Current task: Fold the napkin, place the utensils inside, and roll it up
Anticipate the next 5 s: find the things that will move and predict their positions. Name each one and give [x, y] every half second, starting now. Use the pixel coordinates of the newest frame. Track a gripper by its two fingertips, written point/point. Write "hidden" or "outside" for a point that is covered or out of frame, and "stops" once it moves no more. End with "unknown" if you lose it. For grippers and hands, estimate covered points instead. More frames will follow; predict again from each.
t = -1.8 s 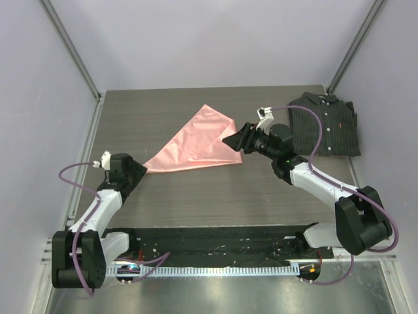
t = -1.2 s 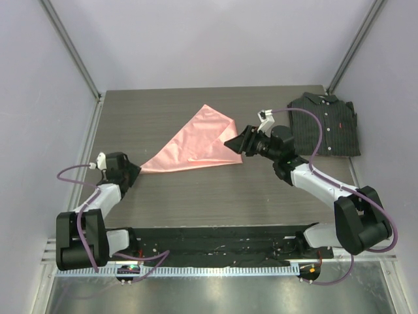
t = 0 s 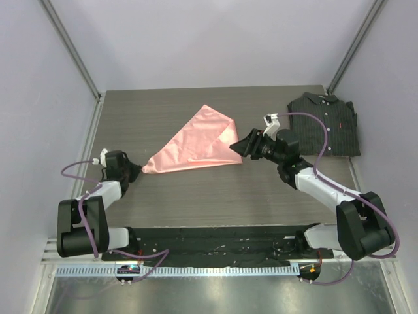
pink satin napkin: [201, 145] [204, 143] [210, 141] stops
robot's left gripper: [140, 167]/[140, 167] [172, 141]/[172, 141] [214, 139]/[215, 139] [232, 145]/[232, 145] [236, 154]/[236, 154] [238, 157]/[239, 157] [237, 155]/[243, 156] [232, 150]/[247, 152] [192, 146]/[210, 141] [176, 158]/[193, 149] [175, 162]/[192, 154]
robot's right gripper: [231, 146]/[238, 147] [232, 152]/[239, 153] [234, 152]/[241, 153] [235, 153]/[242, 155] [235, 153]/[242, 155] [235, 153]/[242, 155] [244, 148]/[252, 151] [264, 143]/[271, 148] [251, 155]/[257, 160] [241, 155]/[247, 158] [239, 157]/[240, 158]

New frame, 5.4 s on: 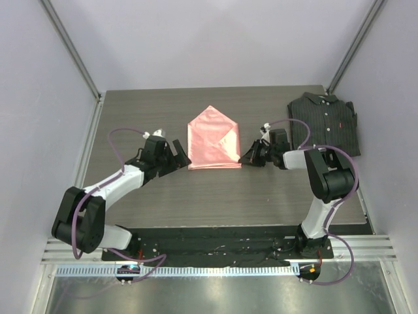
pink satin napkin: [214, 141] [223, 152] [223, 152] [224, 153] [224, 153] [222, 155] [219, 159] [219, 160] [218, 160] stops
robot's left gripper: [173, 169]/[190, 161] [185, 175]/[198, 168] [195, 172]/[203, 167] [197, 173]/[201, 171] [201, 172]/[201, 172] [197, 176]/[197, 176] [194, 179]/[194, 179] [191, 179]/[192, 179] [190, 179]/[190, 179] [189, 177]/[189, 177] [172, 180]/[188, 170]
robot's right gripper: [240, 162]/[240, 162] [248, 176]/[248, 176] [248, 177]/[248, 177] [248, 177]/[248, 177] [249, 165]/[258, 167] [218, 171]/[235, 160] [204, 174]/[221, 160] [198, 193]/[209, 177] [200, 185]/[209, 173] [210, 183]/[213, 179] [208, 185]/[208, 185]

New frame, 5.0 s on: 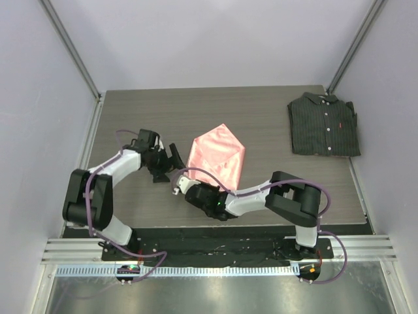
robot's left gripper: [170, 180]/[187, 170] [157, 179]/[173, 169] [166, 178]/[183, 173] [170, 179]/[186, 177] [173, 182]/[183, 181] [174, 178]/[185, 178] [176, 173]/[188, 172] [178, 173]/[188, 174] [178, 172]/[187, 172] [177, 171]/[185, 171] [183, 171]/[184, 171]

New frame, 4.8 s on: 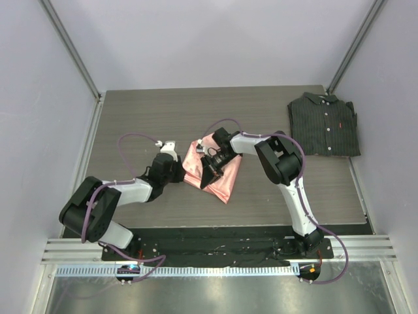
robot's right gripper: [203, 188]/[203, 188] [204, 184]/[210, 184] [212, 191]/[221, 181] [212, 193]/[220, 180] [216, 192]/[223, 180] [217, 195]/[217, 194] [213, 200]/[213, 200] [212, 196]/[217, 192] [206, 207]/[211, 200] [213, 208]/[220, 202] [213, 204]/[220, 196]

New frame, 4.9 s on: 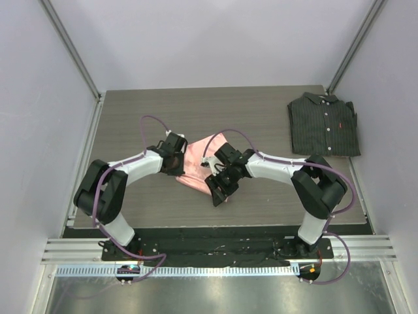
pink satin napkin: [208, 167] [209, 167] [209, 166] [208, 168] [208, 171] [209, 175] stops
robot's left gripper: [179, 174]/[180, 174] [179, 174]/[180, 174] [179, 174]/[180, 174] [179, 174]/[181, 174] [161, 180]/[177, 176] [167, 179]/[184, 175] [172, 180]/[185, 177] [179, 179]/[183, 178] [182, 178]/[182, 178] stops
robot's right gripper: [215, 205]/[222, 199] [202, 192]/[208, 181] [199, 191]/[205, 180] [200, 187]/[202, 185] [199, 193]/[200, 191] [202, 197]/[203, 197] [204, 198]/[205, 197] [205, 196]/[205, 197] [206, 193]/[209, 192] [202, 198]/[208, 188] [205, 204]/[210, 192]

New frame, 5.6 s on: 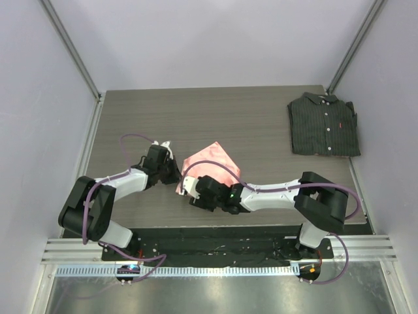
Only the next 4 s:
pink satin napkin: [210, 175] [209, 174] [212, 178] [215, 181] [216, 181] [217, 181] [215, 181] [214, 181] [213, 184]
robot's left gripper: [183, 179]/[183, 179] [183, 179]/[183, 179] [167, 172]/[179, 169] [173, 181]/[183, 179] [182, 183]/[190, 181] [188, 181]/[188, 181] stops
robot's right gripper: [204, 201]/[208, 188] [204, 196]/[207, 189] [205, 199]/[207, 197] [207, 201]/[208, 200] [207, 200]/[208, 200] [206, 198]/[210, 196] [210, 197]/[218, 186] [220, 207]/[228, 197] [223, 212]/[227, 208]

